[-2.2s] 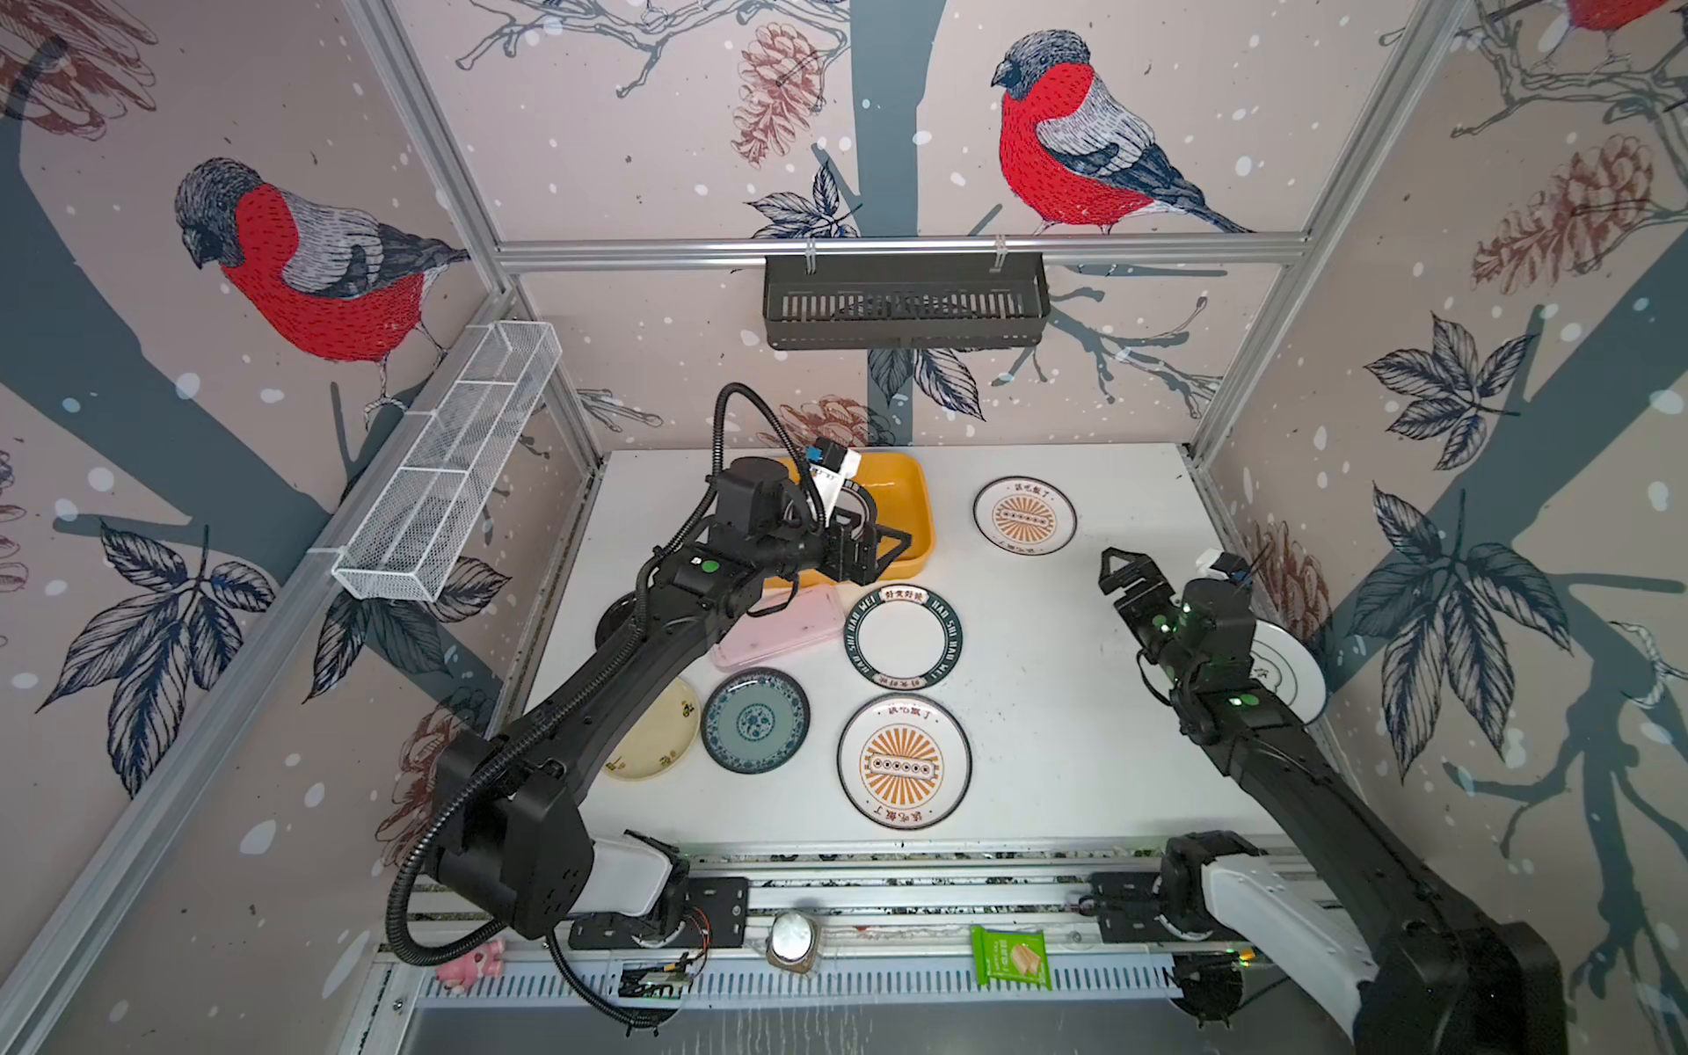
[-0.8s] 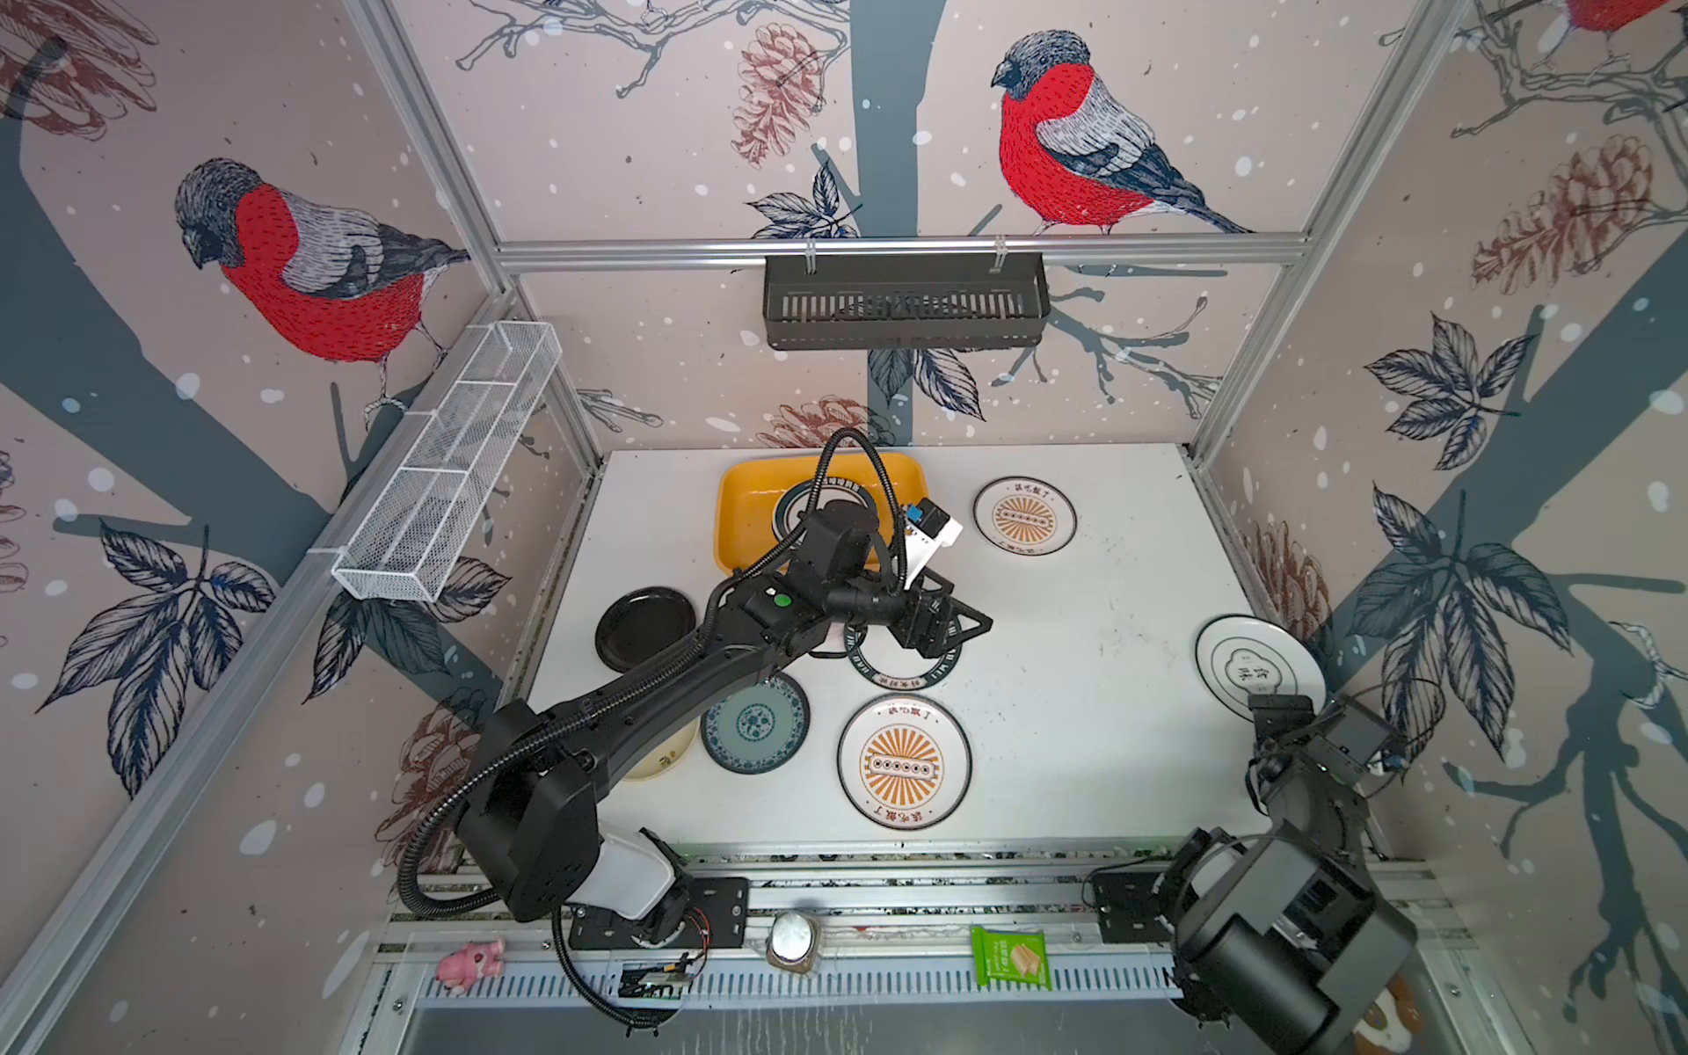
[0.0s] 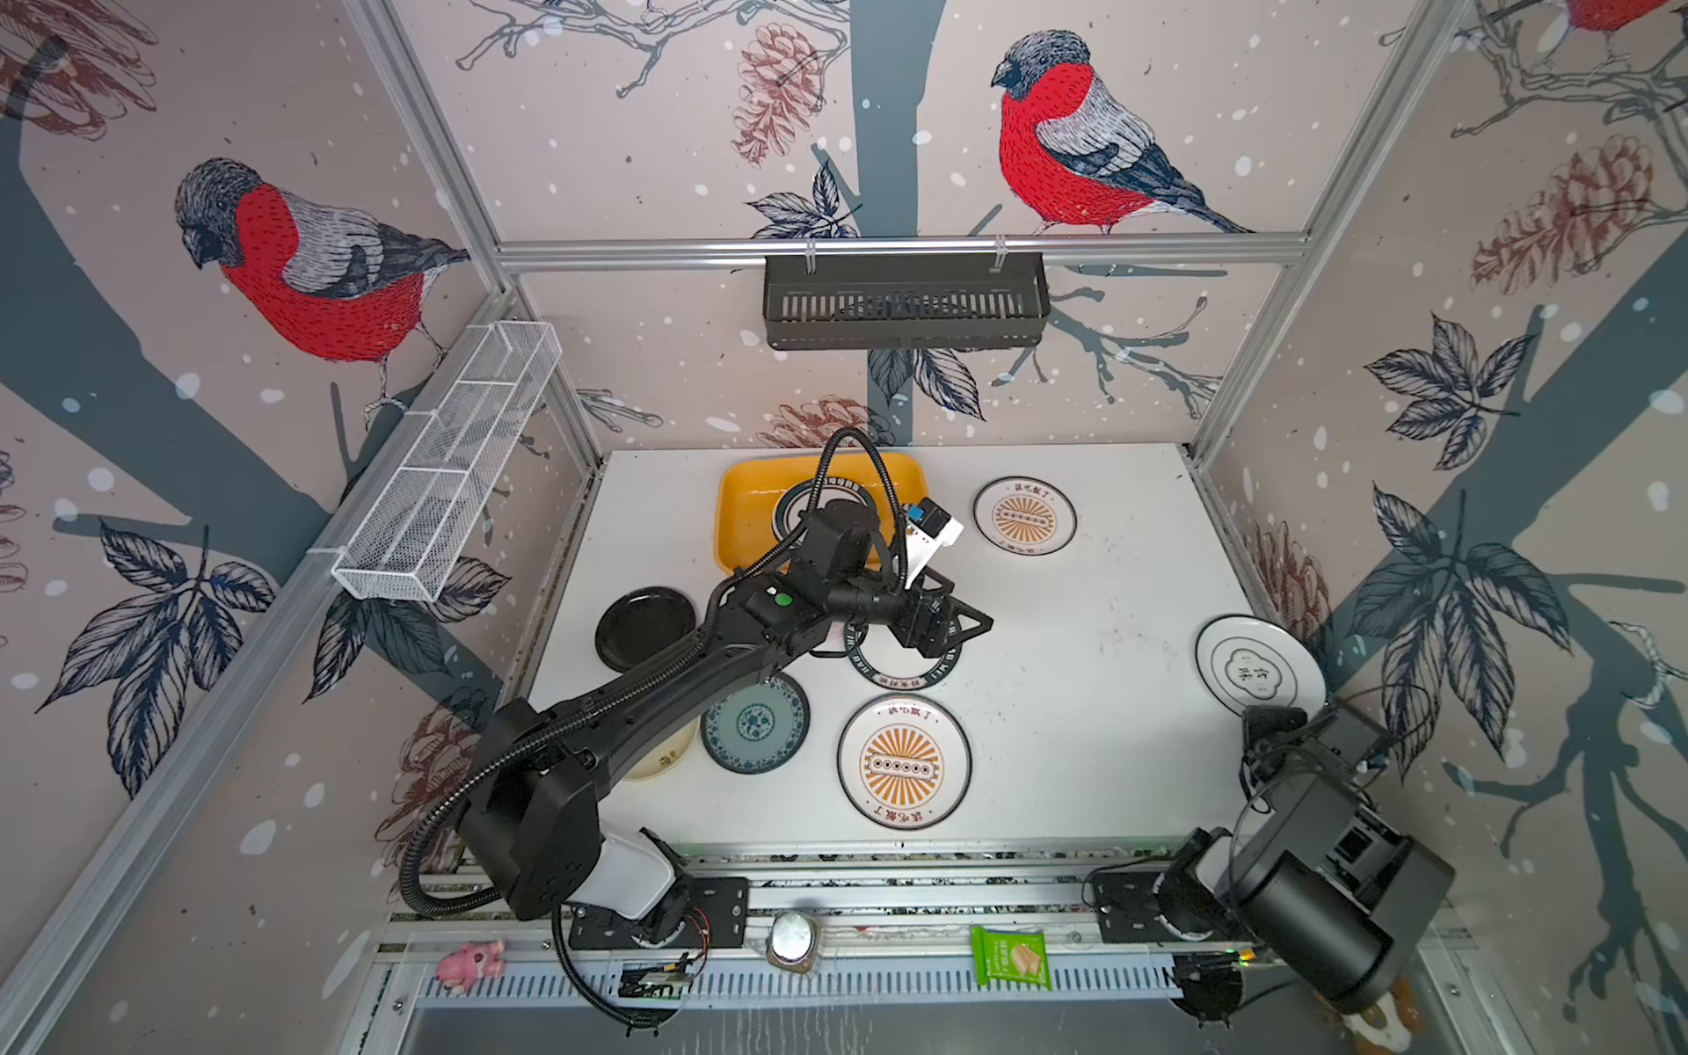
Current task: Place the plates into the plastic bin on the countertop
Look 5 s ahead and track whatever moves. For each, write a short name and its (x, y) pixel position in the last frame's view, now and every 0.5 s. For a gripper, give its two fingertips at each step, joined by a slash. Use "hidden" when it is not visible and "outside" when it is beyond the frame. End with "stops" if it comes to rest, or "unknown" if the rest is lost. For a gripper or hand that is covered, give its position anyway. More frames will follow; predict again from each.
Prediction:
white plate with thin dark rim: (1261, 667) (1232, 657) (1129, 578) (1057, 565) (985, 553) (933, 542) (912, 533) (890, 524) (842, 508) (820, 505) (820, 511)
robot's left gripper: (955, 588)/(990, 623) (955, 589)/(990, 624) (946, 579)/(988, 612) (892, 558)/(939, 570) (879, 557)/(907, 555) (896, 550)/(897, 550) (885, 548)/(887, 548) (855, 535)/(857, 534) (788, 522)/(790, 520) stops
robot's right gripper: (1256, 719)/(1257, 731) (1248, 705)/(1249, 709) (1166, 617)/(1167, 621) (1056, 579)/(1058, 581) (1006, 570)/(1008, 571) (996, 570)/(998, 572) (986, 556)/(1005, 570) (987, 552)/(1015, 572) (995, 541)/(1028, 563) (1020, 545)/(1053, 571) (1024, 549)/(1055, 575)

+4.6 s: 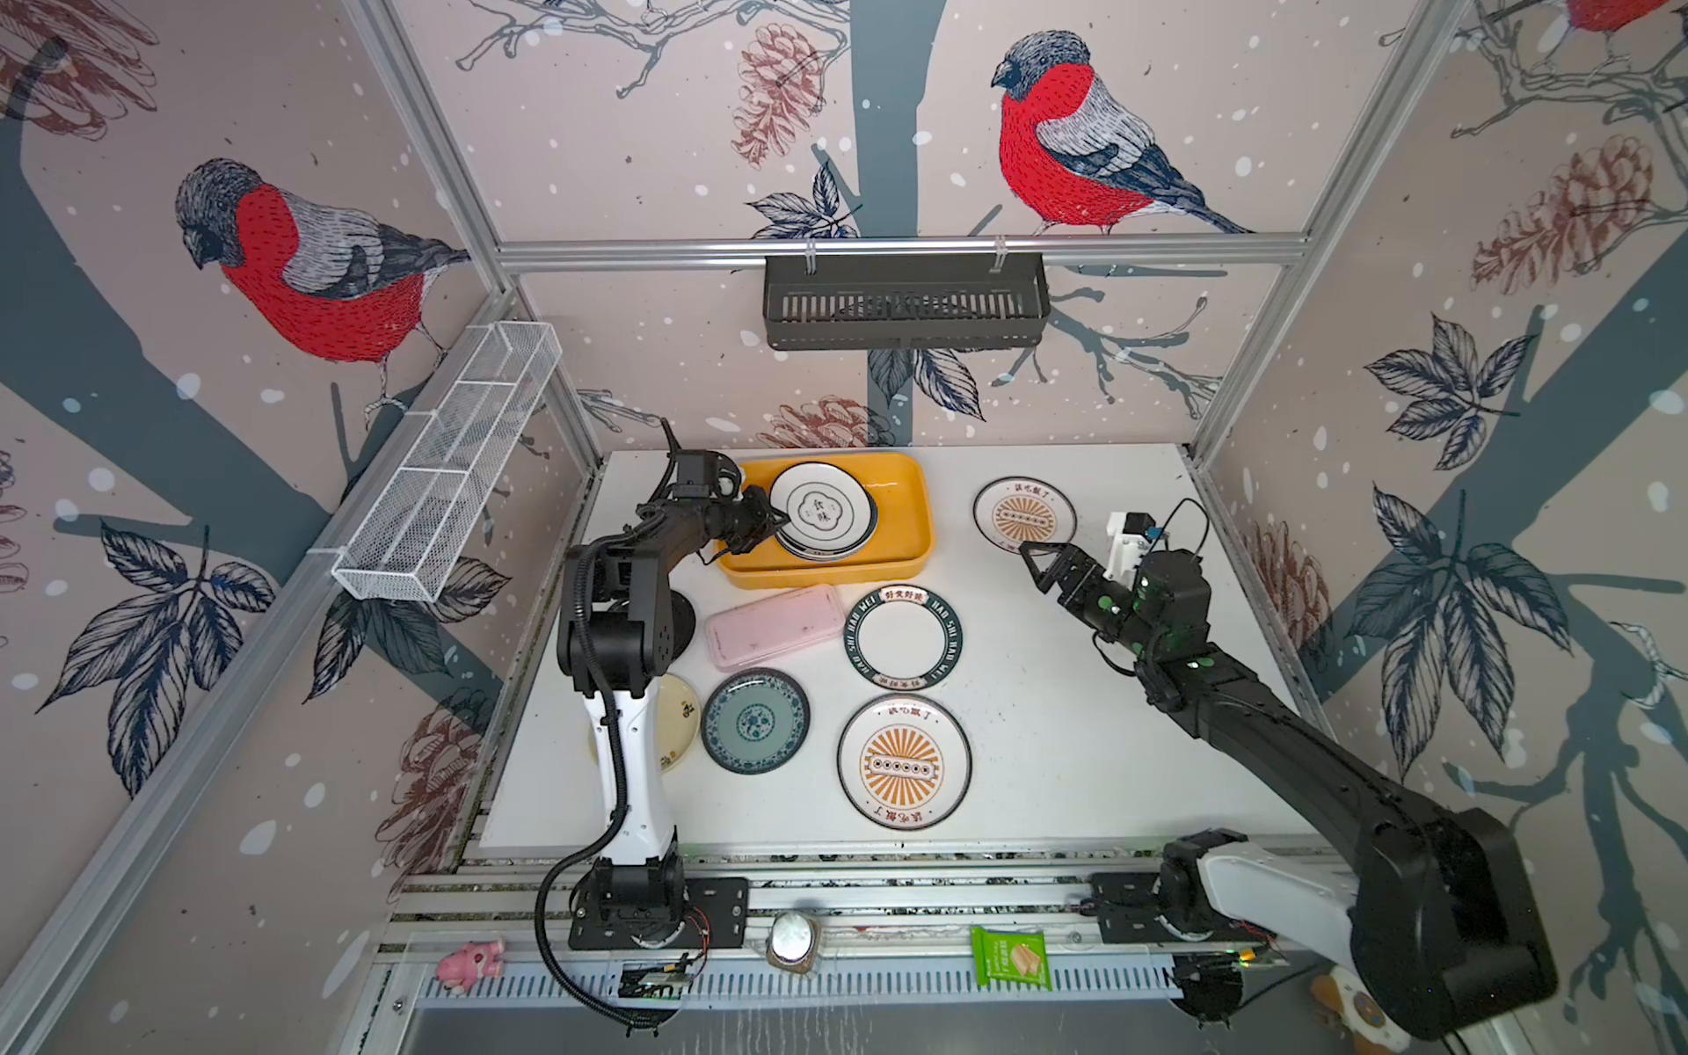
orange sunburst plate: (1023, 514) (1023, 514) (1023, 514) (1023, 514) (1023, 514) (1023, 514) (1023, 514) (1022, 513) (1019, 515) (1006, 516) (973, 515)
robot's left gripper: (788, 520)/(790, 518) (785, 527)/(795, 517) (774, 538)/(797, 519) (782, 537)/(808, 518) (781, 524)/(818, 504) (813, 509)/(858, 508) (851, 514)/(892, 530) (852, 513)/(893, 530) (852, 513)/(893, 529) (847, 513)/(891, 526) (834, 522)/(882, 527)
robot's right gripper: (1022, 546)/(1055, 572) (1025, 549)/(1056, 576) (1024, 553)/(1055, 580) (1023, 558)/(1053, 586) (1022, 558)/(1054, 589) (1027, 537)/(1059, 576) (1034, 532)/(1053, 572) (1036, 529)/(1044, 557) (1038, 544)/(1039, 547) (1040, 552)/(1041, 556) (1009, 541)/(1010, 544)

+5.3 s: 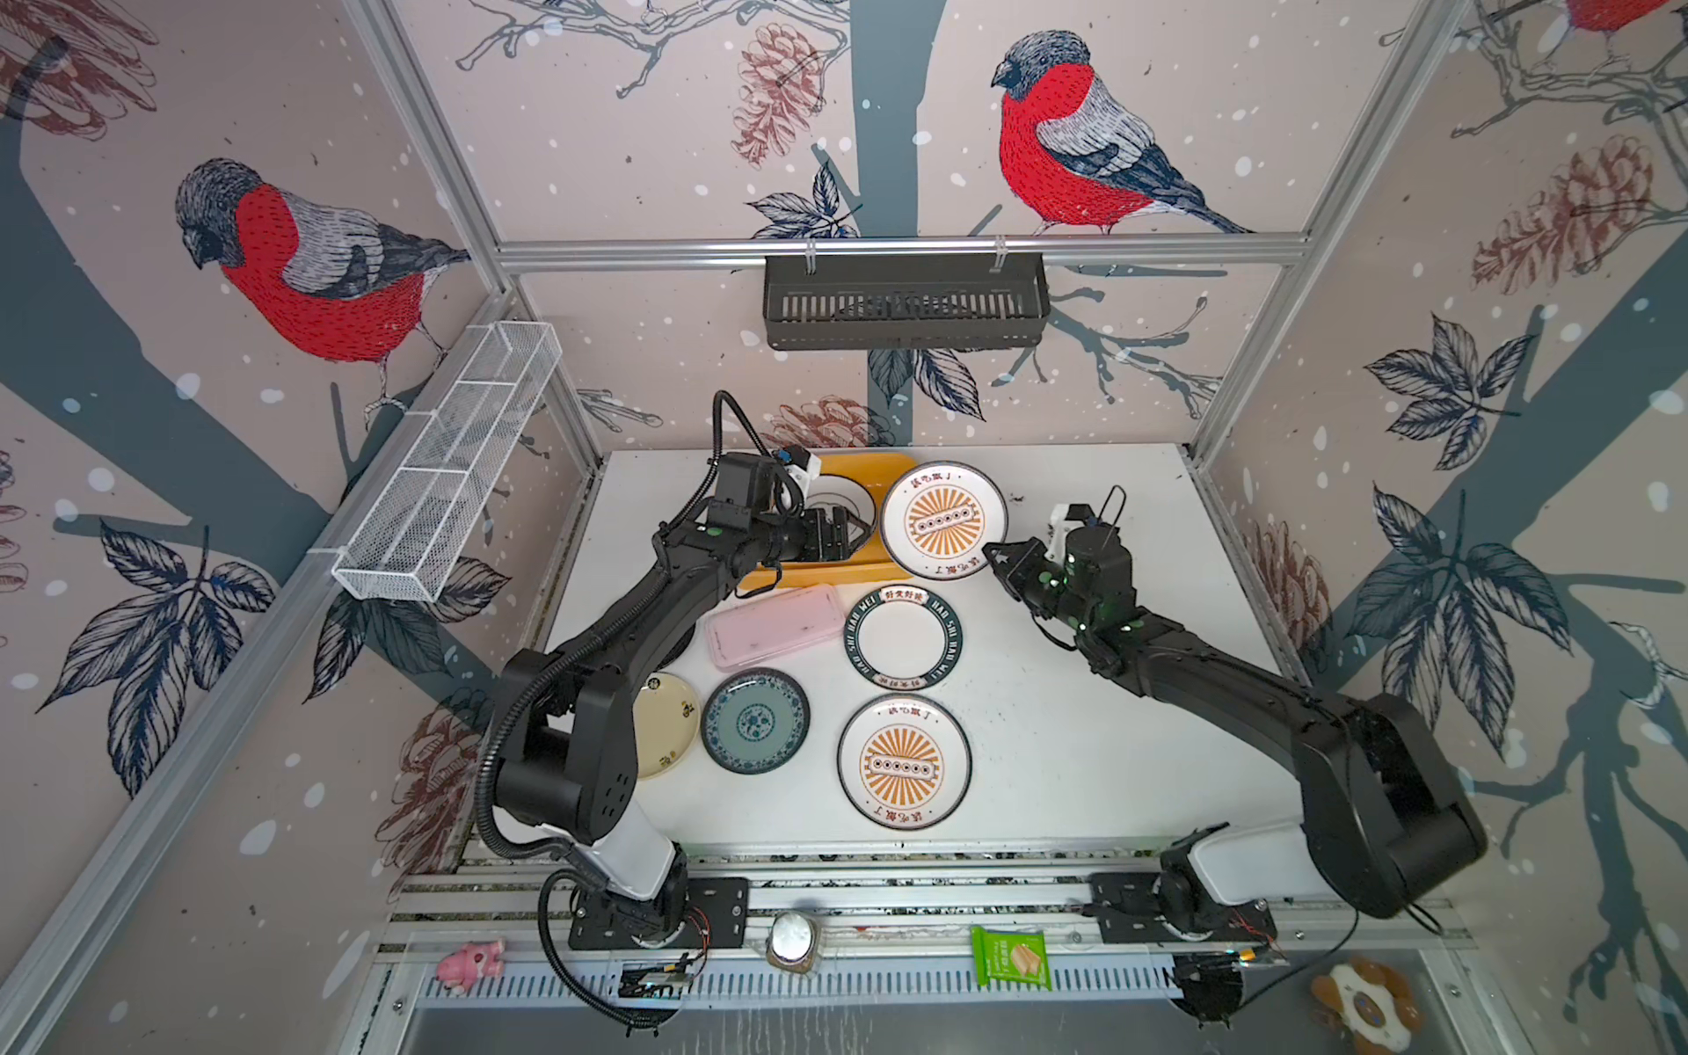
orange sunburst plate: (944, 520) (913, 528) (886, 527) (861, 524) (836, 520) (818, 516) stops
robot's left gripper: (824, 533)/(870, 530) (837, 541)/(860, 534) (851, 535)/(853, 534) (834, 532)/(836, 531) (791, 527)/(792, 525) (767, 526)/(769, 524) (770, 517)/(773, 515) (784, 521)/(787, 518) (775, 523)/(798, 499) (758, 530)/(792, 506) (778, 513)/(825, 510)
robot's right gripper: (984, 547)/(986, 549) (950, 552)/(952, 554) (943, 552)/(948, 557) (942, 533)/(967, 557) (964, 532)/(998, 562) (963, 533)/(1002, 555) (964, 549)/(1006, 569) (970, 563)/(1013, 585) (969, 568)/(1014, 591) (960, 569)/(1005, 592) (958, 577)/(1001, 603)

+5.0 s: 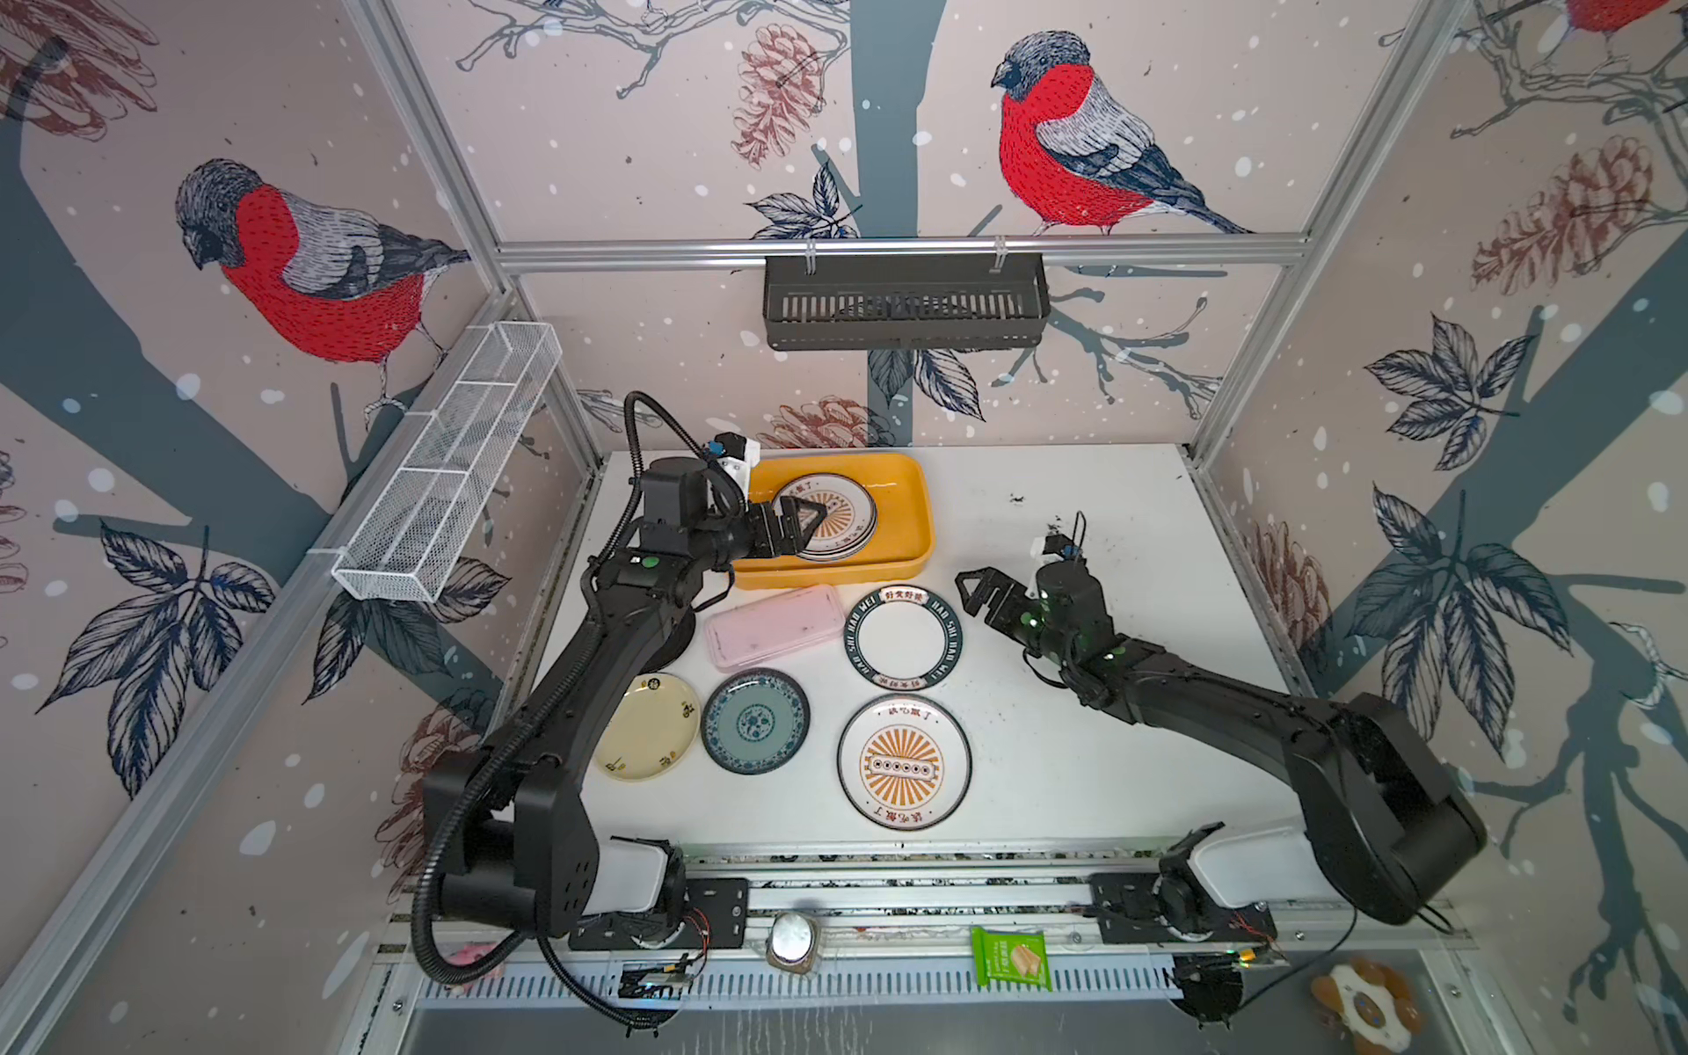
white plate with wide green rim: (902, 636) (902, 636) (902, 636) (897, 633) (936, 625) (994, 583) (947, 560) (925, 551) (917, 547) (911, 548) (899, 542)
robot's left gripper: (777, 513)/(825, 510) (837, 534)/(886, 557) (834, 534)/(884, 557) (832, 534)/(882, 557) (830, 535)/(882, 555) (832, 538)/(883, 555) (847, 552)/(888, 562) (856, 558)/(876, 562) (859, 551)/(863, 551) (855, 549)/(857, 549) (844, 544)/(845, 544)
robot's right gripper: (958, 577)/(1001, 603) (942, 612)/(982, 638) (937, 631)/(961, 648) (944, 638)/(947, 640) (984, 632)/(987, 634) (1043, 600)/(1046, 602) (989, 566)/(992, 568) (981, 561)/(983, 562) (972, 559)/(974, 560) (958, 552)/(974, 561) (960, 545)/(991, 560)

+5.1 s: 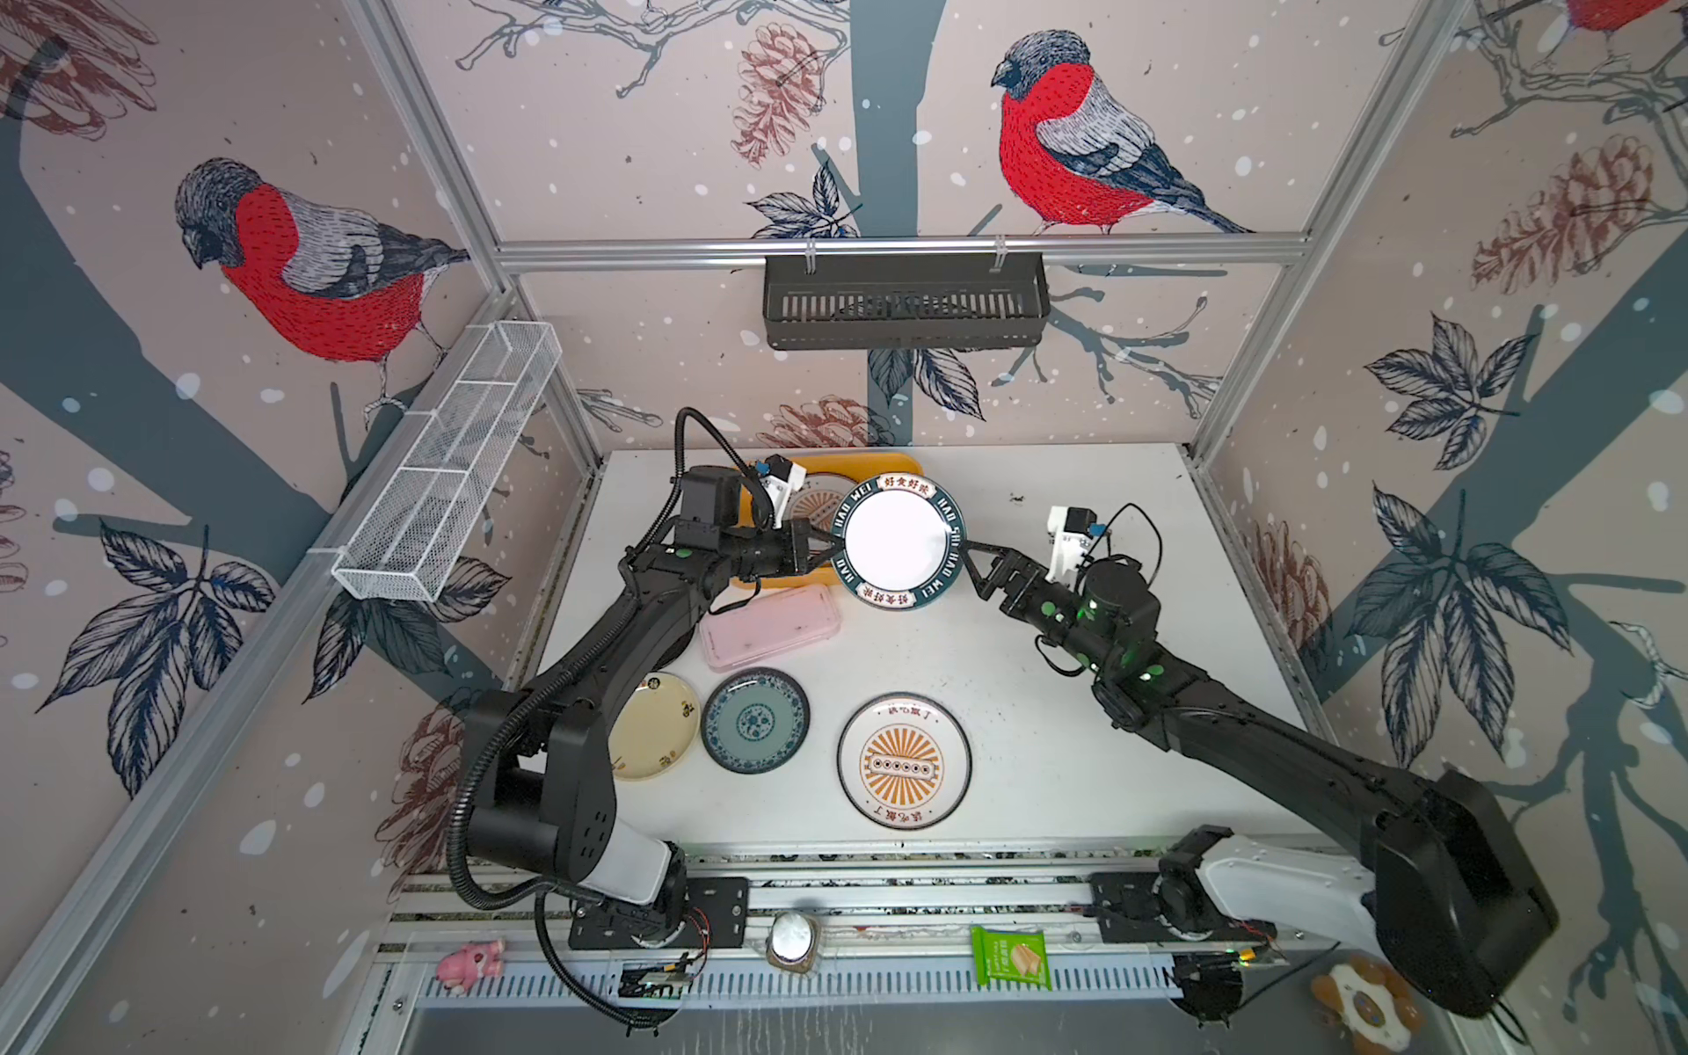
white plate with wide green rim: (897, 541) (868, 527) (839, 514) stops
robot's left gripper: (841, 543)/(843, 543) (815, 535)/(817, 534) (790, 527)/(792, 526) (779, 524)/(781, 522) (778, 521)/(779, 519) (776, 522)/(780, 518) (772, 524)/(788, 509) (778, 523)/(804, 502) (784, 505)/(824, 495) (812, 539)/(846, 537) (818, 548)/(850, 542)
robot's right gripper: (960, 545)/(992, 561) (950, 542)/(985, 554) (945, 545)/(982, 553) (947, 545)/(988, 551) (951, 564)/(992, 570) (957, 562)/(998, 570) (958, 565)/(999, 576) (958, 570)/(999, 583) (955, 589)/(999, 603) (940, 643)/(988, 657) (930, 704)/(976, 714)

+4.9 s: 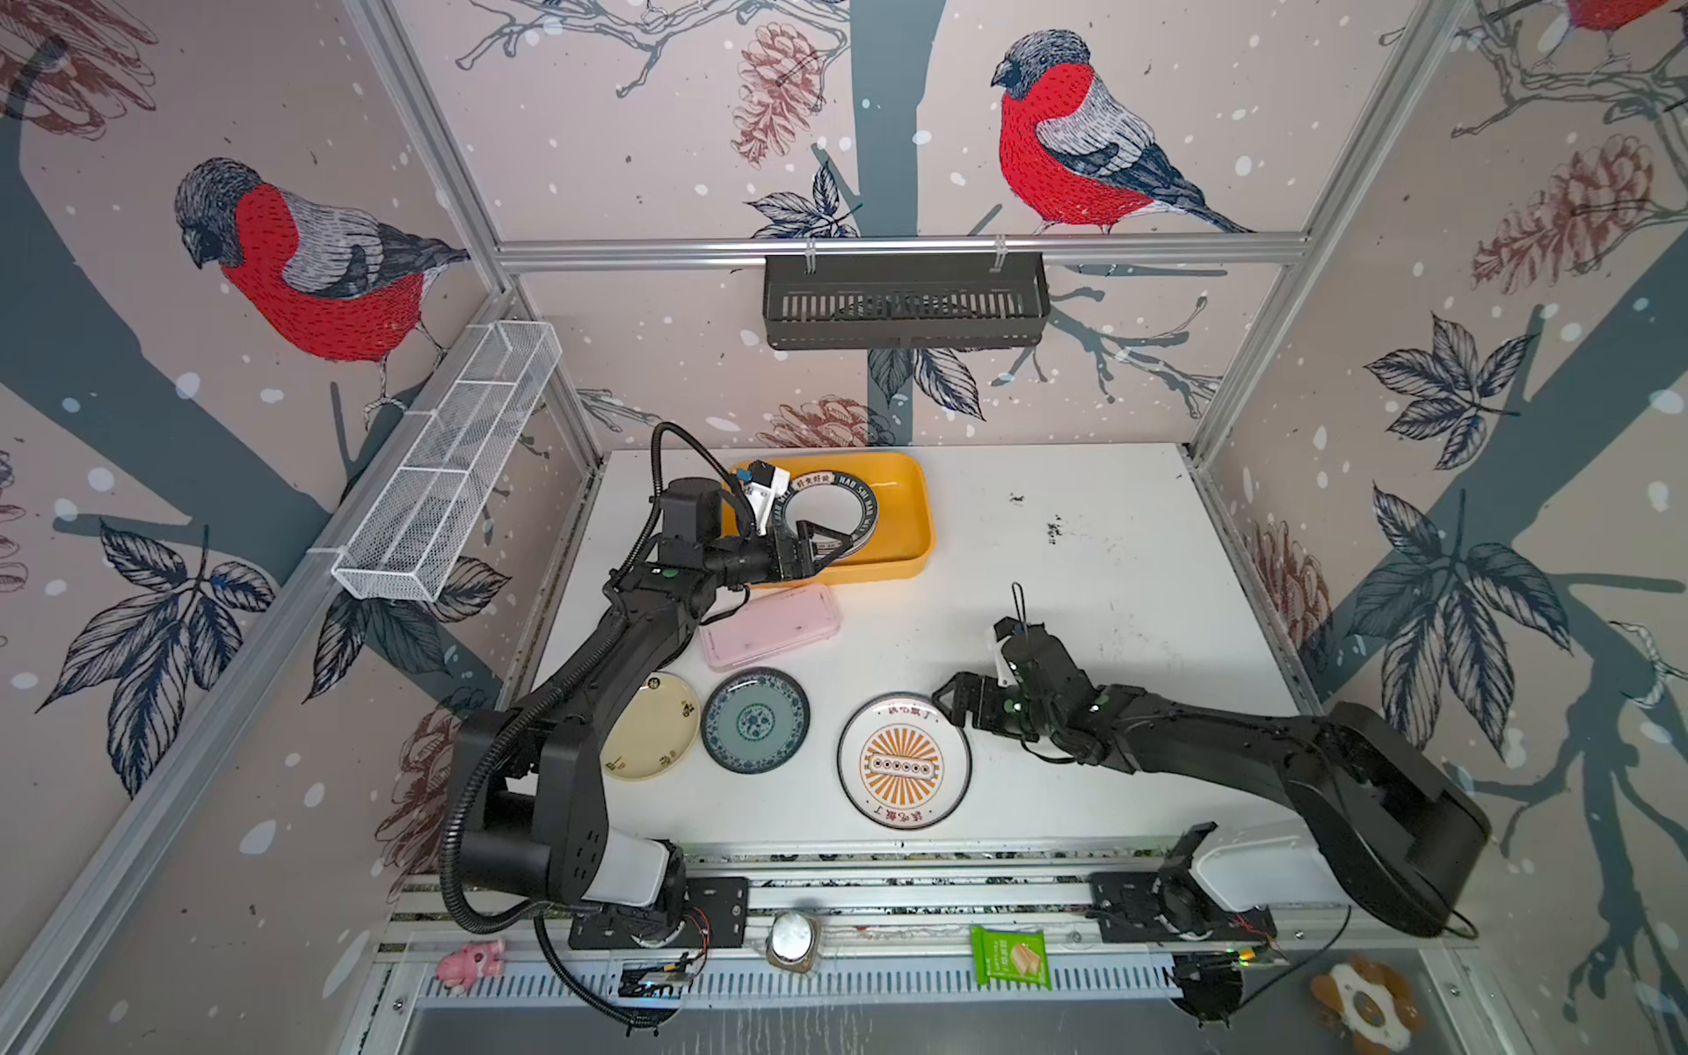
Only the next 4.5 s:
orange sunburst plate: (905, 760) (905, 760) (905, 760) (905, 760) (911, 752) (929, 712) (938, 626) (913, 572) (904, 561) (897, 551)
robot's left gripper: (818, 548)/(850, 542) (816, 547)/(849, 541) (815, 550)/(849, 544) (815, 550)/(849, 544) (815, 549)/(849, 543) (815, 549)/(849, 543) (818, 555)/(851, 548) (839, 567)/(865, 559) stops
robot's right gripper: (933, 700)/(980, 712) (941, 732)/(981, 740) (954, 764)/(986, 771) (952, 770)/(968, 775) (966, 767)/(969, 769) (984, 724)/(986, 726) (994, 643)/(997, 645) (970, 593)/(972, 595) (958, 576)/(961, 577) (948, 568)/(959, 577)

